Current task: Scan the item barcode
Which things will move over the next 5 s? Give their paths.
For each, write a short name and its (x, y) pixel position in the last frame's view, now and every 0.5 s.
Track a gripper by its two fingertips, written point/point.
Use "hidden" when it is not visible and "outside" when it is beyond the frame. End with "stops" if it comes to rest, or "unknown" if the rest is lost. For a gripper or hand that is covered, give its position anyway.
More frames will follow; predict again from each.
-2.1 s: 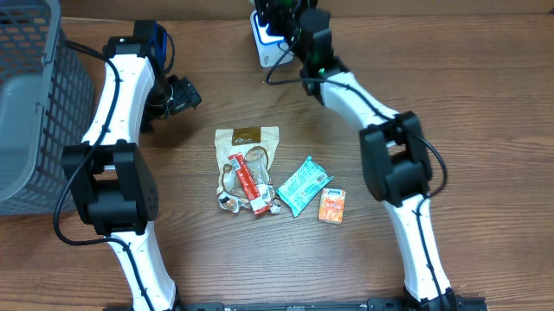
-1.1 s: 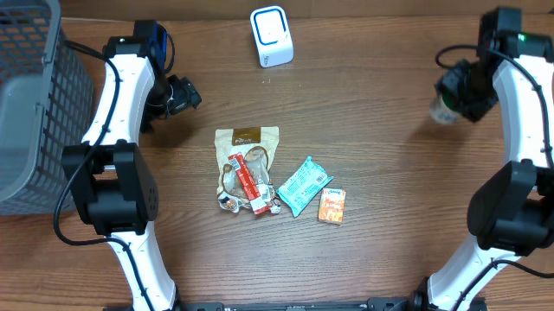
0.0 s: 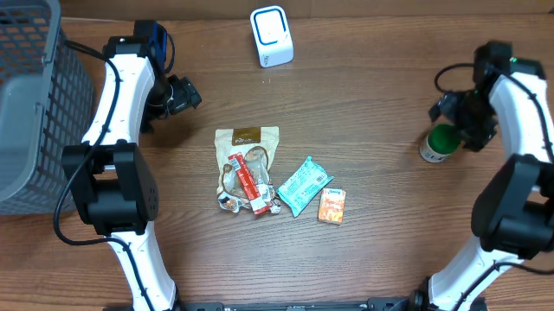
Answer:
small orange tissue pack: (332, 206) (332, 206) (332, 206) (332, 206) (332, 206) (330, 206) (328, 207) (326, 207) (326, 199) (326, 185) (327, 171)
robot's right gripper: (434, 124)/(463, 148) (410, 118)/(413, 120) (362, 184)/(364, 185) (353, 197)/(356, 198) (350, 195)/(354, 197) (343, 200)/(347, 202) (339, 202)/(345, 204) (335, 207)/(342, 209) (334, 208)/(334, 208) (337, 198)/(337, 198) (337, 177)/(337, 177)

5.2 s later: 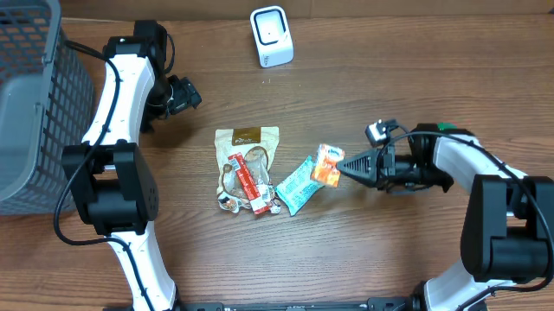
small orange tissue pack: (327, 165) (329, 138) (325, 104) (319, 82) (313, 63) (334, 67) (360, 81) (417, 71) (452, 61) (443, 79) (453, 65)
robot's right gripper: (338, 169)/(338, 169) (340, 139)/(340, 139) (338, 117)/(338, 117) (322, 60)/(322, 60) (327, 66)/(327, 66) (350, 70)/(350, 70) (377, 82)/(377, 82) (433, 78)/(433, 78) (462, 66)/(462, 66) (419, 108)/(419, 108) (450, 82)/(450, 82)

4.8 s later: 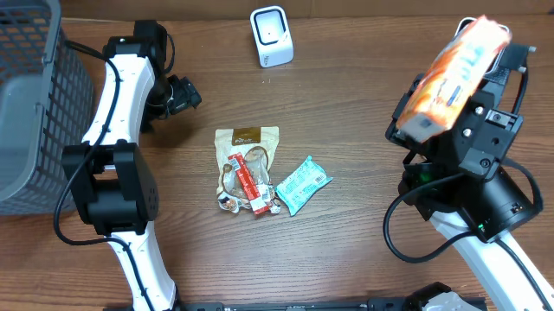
small orange tissue pack: (454, 79) (452, 42) (384, 38) (288, 102) (287, 151) (310, 191) (332, 232) (293, 148) (279, 70) (276, 16) (275, 14)
robot's right gripper: (445, 87)/(445, 87) (450, 47)/(449, 47) (420, 59)/(420, 59) (281, 107)/(281, 107) (274, 147)/(274, 147) (321, 184)/(321, 184) (356, 221)/(356, 221) (304, 133)/(304, 133) (293, 80)/(293, 80) (282, 16)/(282, 16) (283, 20)/(283, 20)

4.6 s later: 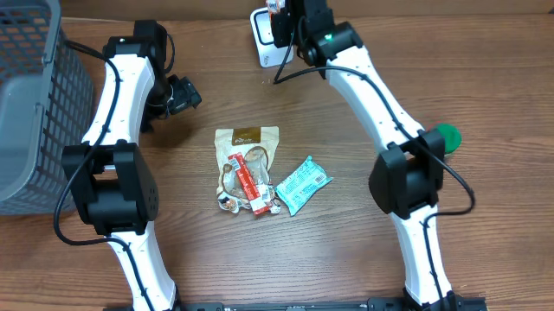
small orange tissue pack: (275, 7) (275, 16) (280, 22) (312, 59) (384, 113) (407, 123) (409, 124) (409, 124) (409, 124) (409, 124) hidden
robot's right gripper: (284, 17)/(284, 17) (282, 21)/(282, 21) (284, 26)/(284, 26) (309, 56)/(309, 56) (397, 97)/(398, 97) (388, 108)/(416, 112) (325, 142)/(343, 143) (332, 136)/(355, 138) (309, 181)/(325, 187) (297, 204)/(308, 210) (324, 185)/(337, 190)

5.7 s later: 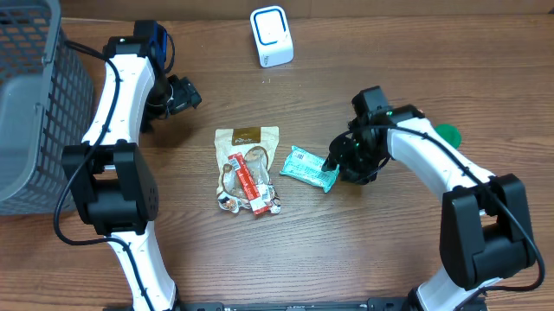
teal wipes packet: (309, 168) (306, 168) (305, 170) (304, 175) (307, 177) (312, 175) (315, 174) (317, 172) (319, 170) (323, 168) (325, 168)
robot's right gripper: (324, 170)/(342, 178) (322, 174)/(332, 181) (322, 180)/(322, 181) (323, 177)/(323, 177) (327, 179)/(327, 179) (336, 177)/(336, 177) (337, 176)/(337, 176) (339, 174)/(339, 174) (341, 172)/(341, 172) (344, 170)/(344, 170) (347, 169)/(347, 169)

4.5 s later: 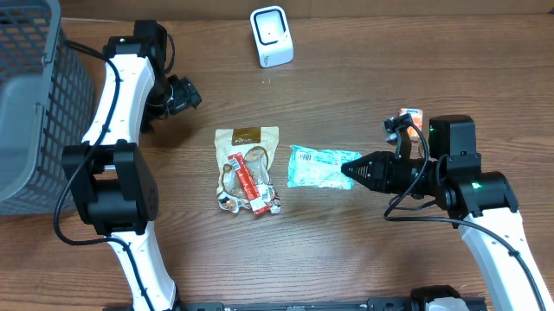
teal wipes packet: (323, 168) (325, 168) (327, 169) (325, 170) (324, 170) (324, 169) (330, 121) (336, 83) hidden hidden hidden
robot's right gripper: (344, 170)/(344, 170) (347, 169)/(347, 169) (348, 172)/(348, 172) (345, 173)/(345, 173) (345, 173)/(345, 173) (345, 173)/(345, 173) (348, 153)/(348, 153) (366, 60)/(366, 60) outside outside (289, 10)/(289, 10)

